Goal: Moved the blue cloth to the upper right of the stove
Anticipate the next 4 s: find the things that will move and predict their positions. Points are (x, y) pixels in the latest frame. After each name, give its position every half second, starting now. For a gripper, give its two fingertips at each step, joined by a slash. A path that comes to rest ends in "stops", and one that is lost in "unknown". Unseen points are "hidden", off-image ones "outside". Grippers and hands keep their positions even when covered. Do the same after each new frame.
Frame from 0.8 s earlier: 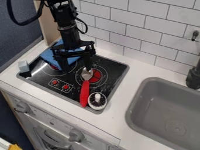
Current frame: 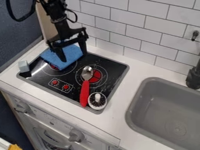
blue cloth: (62, 55) (62, 55) (62, 55) (63, 56) (72, 59) (92, 65) (107, 70) (117, 74) (118, 75)
red-handled spoon: (86, 86) (86, 86) (86, 86) (86, 86) (86, 86) (93, 87) (101, 91) (105, 96) (106, 96)
toy mushroom: (97, 101) (97, 101) (97, 101) (97, 101) (97, 101) (99, 102) (101, 103) (107, 107) (109, 109)
black robot gripper: (64, 62)/(85, 55) (60, 60)/(78, 53) (55, 58)/(71, 51) (54, 59)/(69, 52) (63, 64)/(78, 57) (81, 70)/(98, 64) (96, 75)/(114, 70) (106, 79)/(125, 74) (106, 67)/(126, 60)

